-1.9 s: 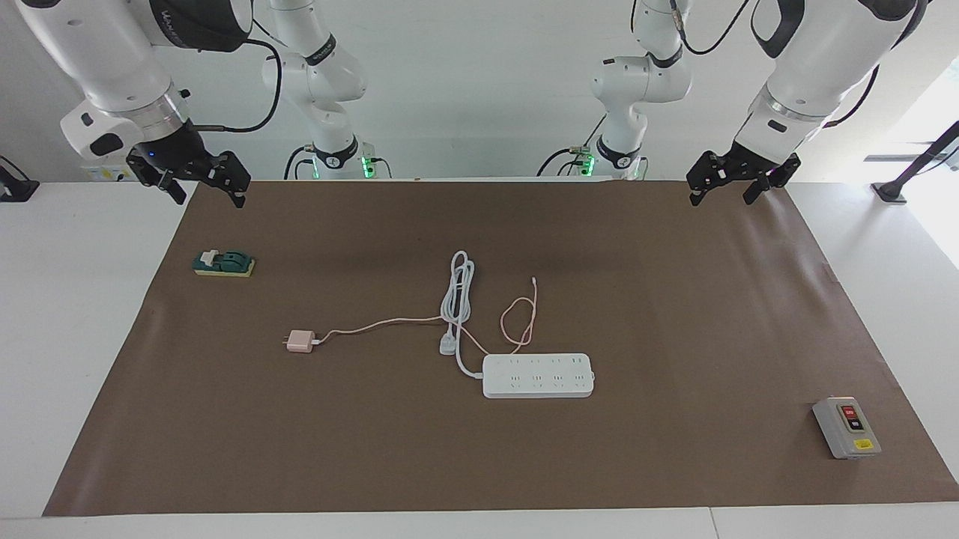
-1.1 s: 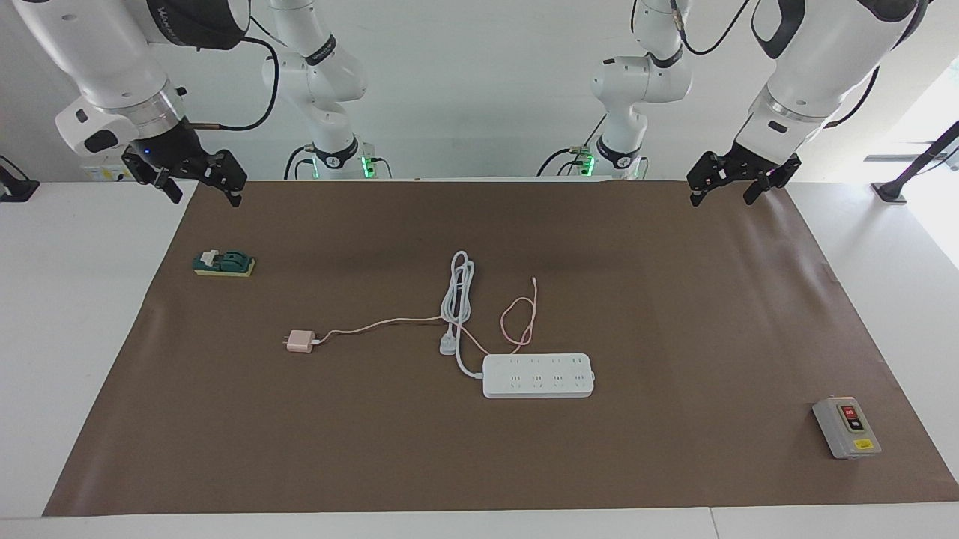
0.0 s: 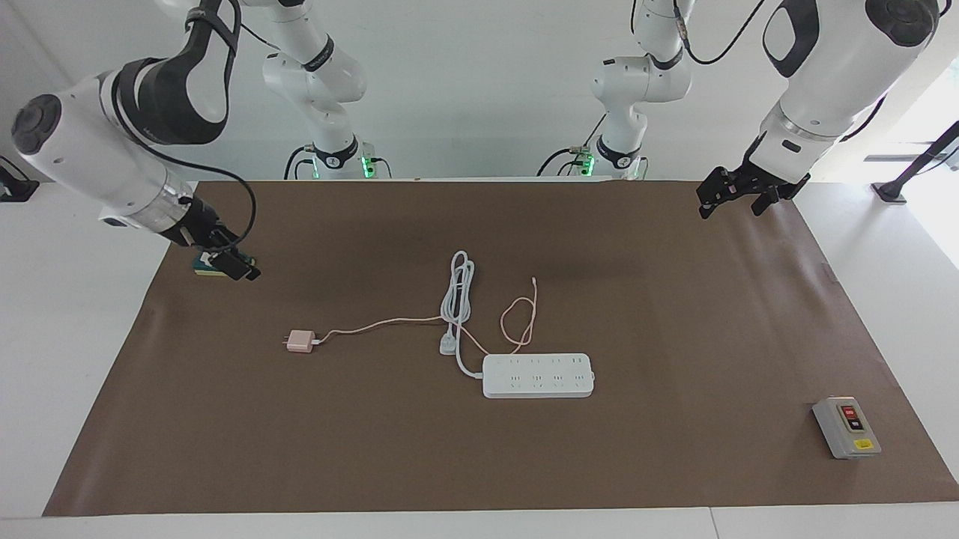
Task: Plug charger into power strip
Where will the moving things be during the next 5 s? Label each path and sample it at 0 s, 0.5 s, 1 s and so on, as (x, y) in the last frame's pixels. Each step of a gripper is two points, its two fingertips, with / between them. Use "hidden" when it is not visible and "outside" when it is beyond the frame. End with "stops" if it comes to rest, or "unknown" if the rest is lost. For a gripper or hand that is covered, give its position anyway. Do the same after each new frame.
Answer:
pink charger with cable: (301, 341) (301, 341) (301, 341) (301, 341) (301, 341) (303, 349) (306, 347) (381, 332) (470, 322) (525, 317) (546, 321)
robot's left gripper: (707, 213)/(755, 210) (704, 226)/(752, 224) (656, 245)/(695, 255) (616, 273)/(634, 294) (594, 305)/(590, 328) (587, 314)/(579, 331) (588, 310)/(579, 331) (593, 307)/(582, 330) (590, 310)/(578, 332) (594, 320)/(584, 342) (586, 311)/(578, 333)
robot's right gripper: (238, 245)/(255, 277) (276, 294)/(270, 334) (297, 310)/(291, 351) (295, 321)/(289, 360) (300, 328)/(295, 366) (302, 342)/(299, 362) (306, 342)/(304, 361) (377, 326)/(377, 347) (467, 317)/(470, 338) (519, 312)/(523, 332) (537, 318)/(542, 338)

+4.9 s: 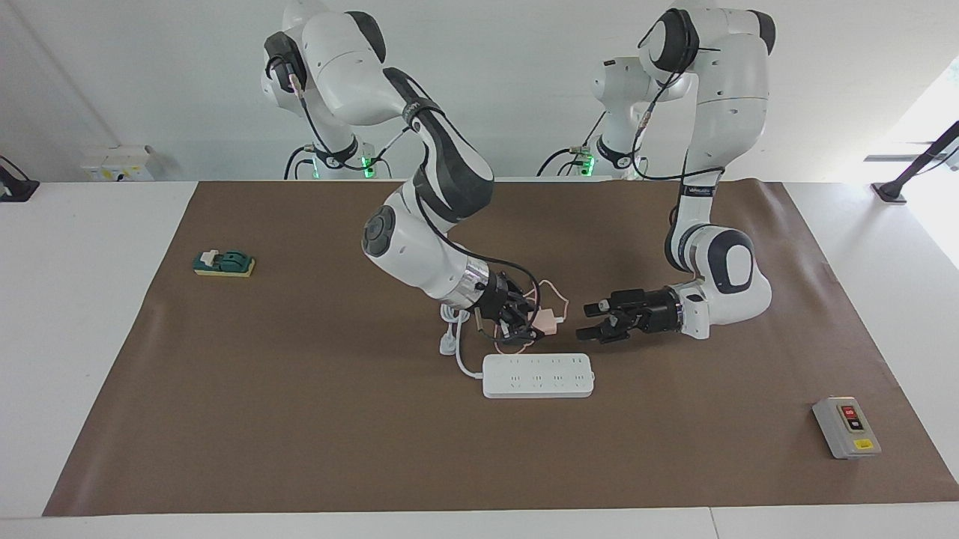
pink charger with cable: (544, 322) (555, 319) (560, 319) (559, 322) (561, 325) (591, 330) (671, 321) (729, 294) (777, 270) (761, 266) (729, 269)
robot's left gripper: (588, 312)/(580, 335) (573, 303)/(567, 327) (565, 304)/(560, 327) (557, 313)/(556, 322) (559, 315)/(558, 324) (589, 325)/(590, 333) (677, 313)/(685, 318) (749, 276)/(761, 276) (774, 263)/(787, 262) (750, 261)/(763, 257) (720, 263)/(731, 257)
robot's right gripper: (535, 317)/(540, 337) (546, 313)/(552, 333) (549, 315)/(553, 335) (549, 315)/(553, 336) (545, 309)/(548, 345) (480, 320)/(473, 368) (394, 307)/(386, 355) (325, 290)/(340, 325) (265, 277)/(306, 290) (210, 242)/(262, 242) (202, 209)/(254, 207)

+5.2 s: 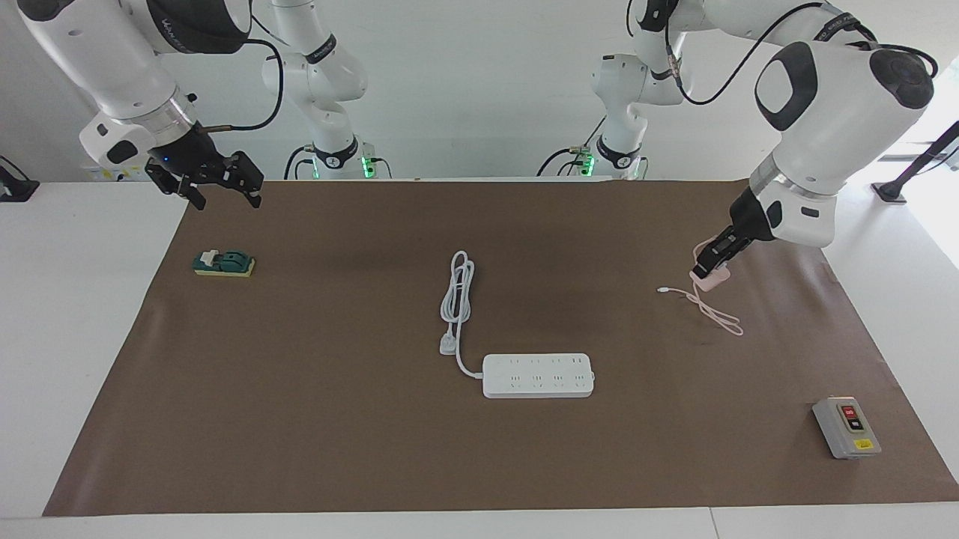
pink charger with cable: (710, 275) (662, 316) (635, 332) (606, 356) (588, 360) (584, 358) (584, 353) stops
robot's left gripper: (701, 272)/(711, 265) (656, 317)/(662, 305) (634, 339)/(635, 325) (607, 370)/(605, 356) (581, 373)/(578, 359) (583, 369)/(579, 355) (584, 361)/(580, 347) stops
robot's right gripper: (204, 205)/(255, 204) (198, 205)/(251, 205) (191, 196)/(245, 197) (188, 188)/(243, 189) stops

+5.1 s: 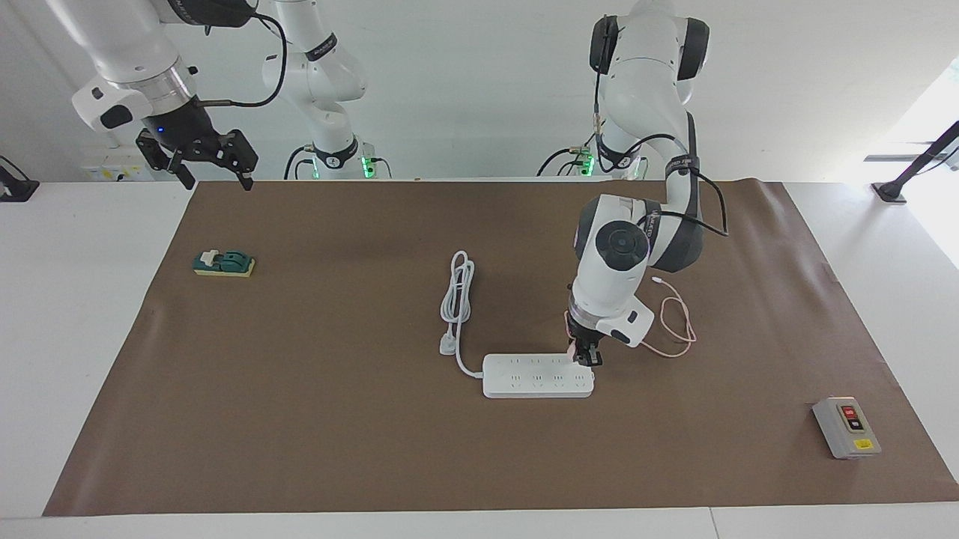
robot's left gripper: (579, 358)/(576, 345) (580, 359)/(576, 346) (579, 363)/(575, 350) (579, 364)/(575, 350) (578, 364)/(575, 350) (578, 364)/(575, 351) (578, 365)/(575, 351) (579, 366)/(576, 351) (613, 376)/(605, 334) (672, 355)/(676, 314) (725, 334)/(747, 300)

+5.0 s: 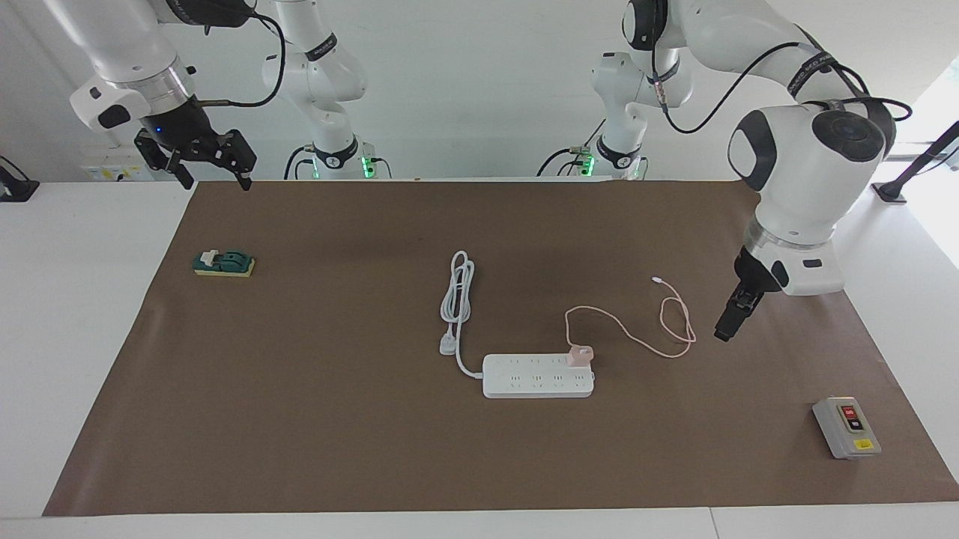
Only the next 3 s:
robot's left gripper: (725, 334)/(747, 300) (793, 281)/(834, 265) (812, 222)/(855, 210) (768, 221)/(812, 213) (753, 221)/(799, 212) (740, 211)/(789, 205) (731, 203)/(780, 197)

